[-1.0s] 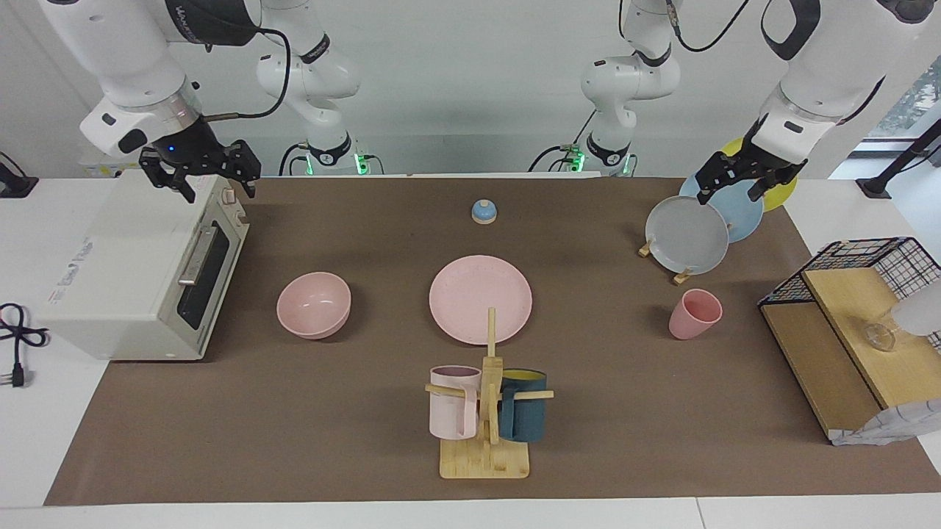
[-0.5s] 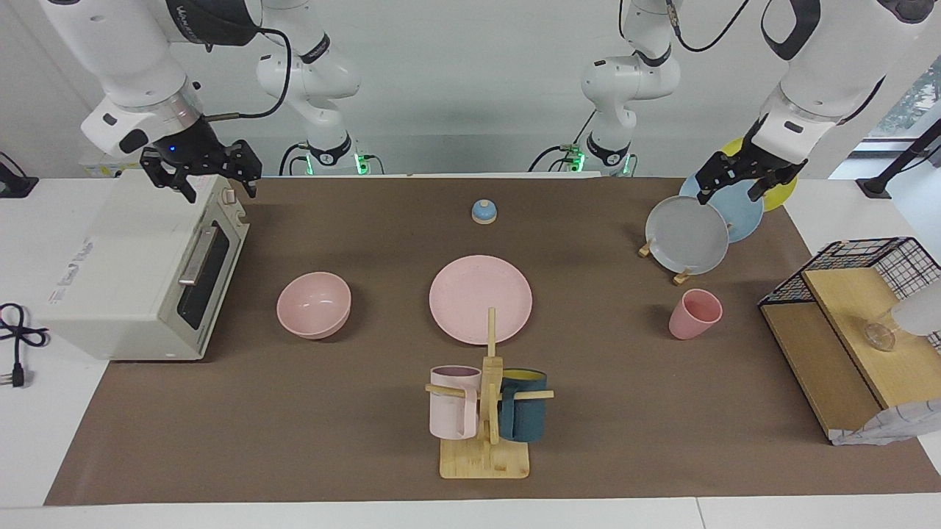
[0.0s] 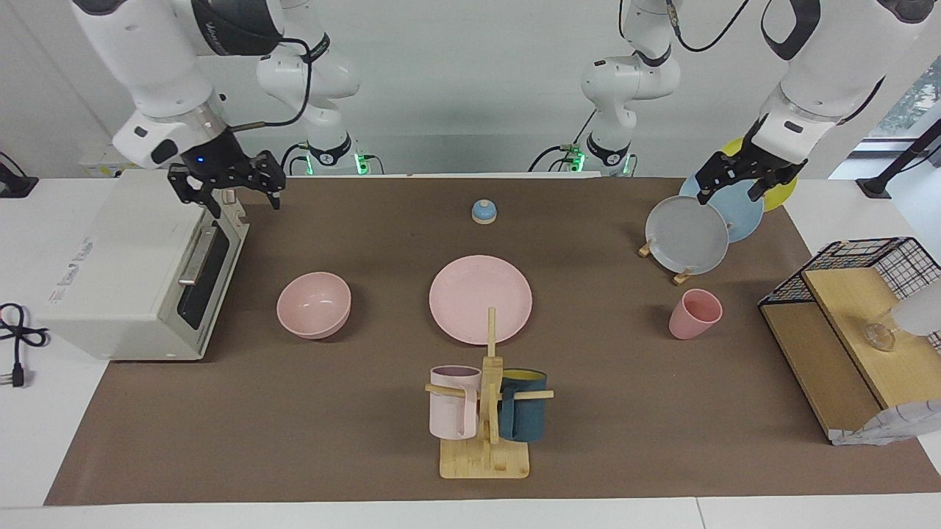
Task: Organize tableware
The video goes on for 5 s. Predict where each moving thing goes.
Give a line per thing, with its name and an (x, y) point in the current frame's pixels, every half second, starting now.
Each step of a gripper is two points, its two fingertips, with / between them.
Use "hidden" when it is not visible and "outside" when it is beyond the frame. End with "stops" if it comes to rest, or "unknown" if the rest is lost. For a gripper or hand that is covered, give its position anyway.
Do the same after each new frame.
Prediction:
pink bowl: (313, 304) (313, 304) (313, 304) (313, 304) (319, 300) (352, 291) (406, 286) (460, 281) (483, 283) stops
pink cup: (695, 313) (695, 313) (695, 313) (695, 313) (695, 313) (695, 313) (695, 313) (695, 313) (695, 313) (696, 313) (688, 295)
robot's left gripper: (704, 200)/(751, 197) (704, 200)/(751, 197) (702, 200)/(749, 197) (702, 200)/(749, 196) (703, 199)/(750, 195) (705, 209)/(752, 205) (685, 303)/(728, 300) (673, 312)/(715, 310) (662, 311)/(700, 310) (675, 313)/(678, 313) (674, 289)/(677, 288)
robot's right gripper: (256, 231)/(308, 222) (319, 292)/(361, 282) (330, 299)/(365, 290) (341, 302)/(357, 298) (348, 300)/(349, 300) (400, 270)/(402, 270) (492, 260)/(494, 260) (516, 283)/(518, 283) (511, 289)/(517, 289) (466, 274)/(510, 275) (302, 229)/(355, 228)

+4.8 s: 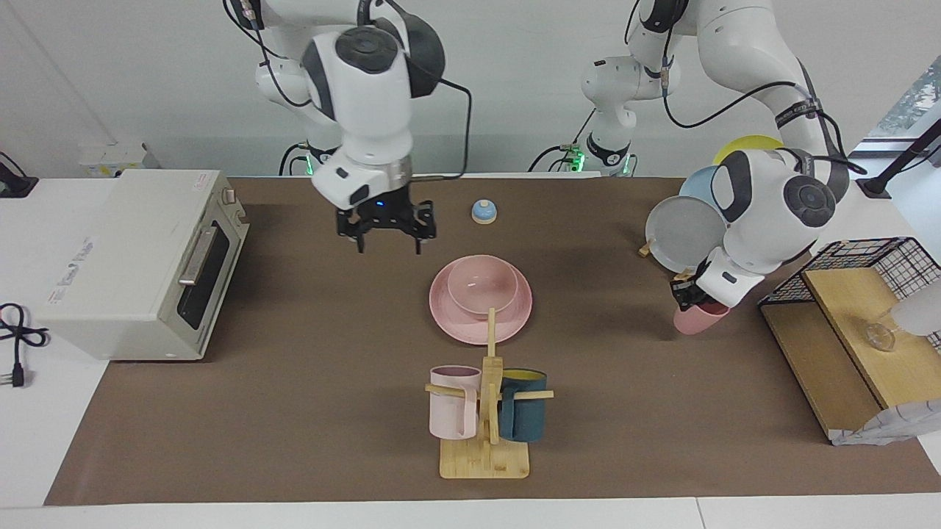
pink cup: (701, 309) (663, 269) (500, 256) (485, 266) (481, 274) stops
robot's left gripper: (683, 308)/(685, 308) (597, 254)/(600, 253) (475, 256)/(477, 255) (462, 272)/(464, 271) (460, 278)/(463, 278) (458, 282)/(469, 277) (487, 280)/(524, 262) (659, 203)/(700, 189) (684, 204)/(728, 197) (688, 186)/(733, 179) (689, 180)/(735, 173)
robot's right gripper: (365, 250)/(416, 251) (240, 208)/(294, 206) (246, 218)/(296, 216) (242, 217)/(292, 216) (231, 214)/(282, 213) (217, 205)/(268, 206) (212, 200)/(263, 202) stops

